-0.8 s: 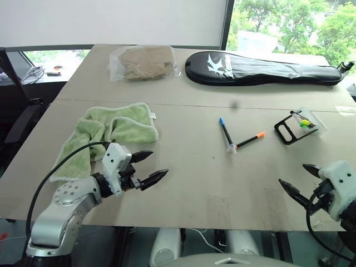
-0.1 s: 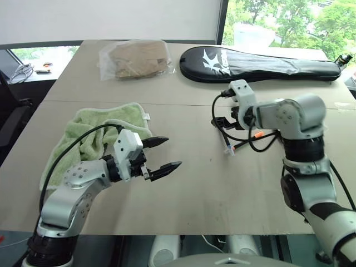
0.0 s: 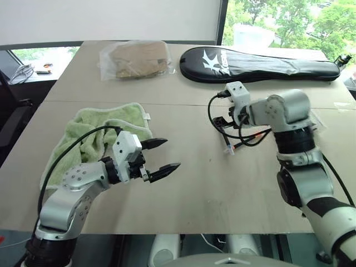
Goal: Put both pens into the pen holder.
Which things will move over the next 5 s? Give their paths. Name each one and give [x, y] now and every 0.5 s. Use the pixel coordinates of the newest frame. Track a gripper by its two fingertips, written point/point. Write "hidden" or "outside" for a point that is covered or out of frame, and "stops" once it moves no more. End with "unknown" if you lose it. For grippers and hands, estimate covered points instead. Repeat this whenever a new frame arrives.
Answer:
black pen with blue end: [225, 137] [222, 133] [267, 105] [293, 90] [292, 103] [299, 115] [304, 118] [304, 117] [302, 116] stops
black pen with orange ends: [244, 142] [238, 141] [238, 141] [239, 141] [241, 141] [242, 142] [246, 143] [245, 143] [243, 142] [245, 126] [252, 100]
left gripper: [168, 140]/[181, 164] [165, 141]/[180, 164] [191, 125]/[205, 151] [206, 117]/[218, 145] [204, 121]/[216, 148] [201, 124]/[213, 149] [210, 125]/[220, 144] [211, 131]/[218, 151] [207, 139]/[211, 162] [196, 141]/[203, 167] [191, 138]/[201, 163]
right gripper: [212, 120]/[229, 113] [211, 123]/[219, 120] [258, 96]/[264, 92] [284, 81]/[290, 77] [280, 90]/[293, 81] [265, 103]/[289, 82] [251, 152]/[271, 130] [247, 161]/[262, 138] [246, 156]/[254, 132] [249, 134]/[250, 113] [251, 100]/[253, 87]

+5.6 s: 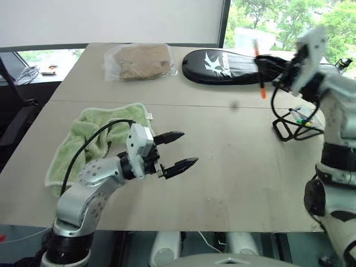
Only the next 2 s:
black pen with orange ends: [260, 69] [291, 86] [296, 89] [294, 96] [296, 112]
left gripper: [185, 133]/[199, 159] [198, 124]/[210, 150] [199, 123]/[211, 149] [197, 122]/[210, 147] [192, 120]/[206, 143]
right gripper: [254, 61]/[258, 56] [287, 77]/[293, 75] [291, 81]/[298, 78] [283, 89]/[295, 82] [274, 106]/[299, 91]

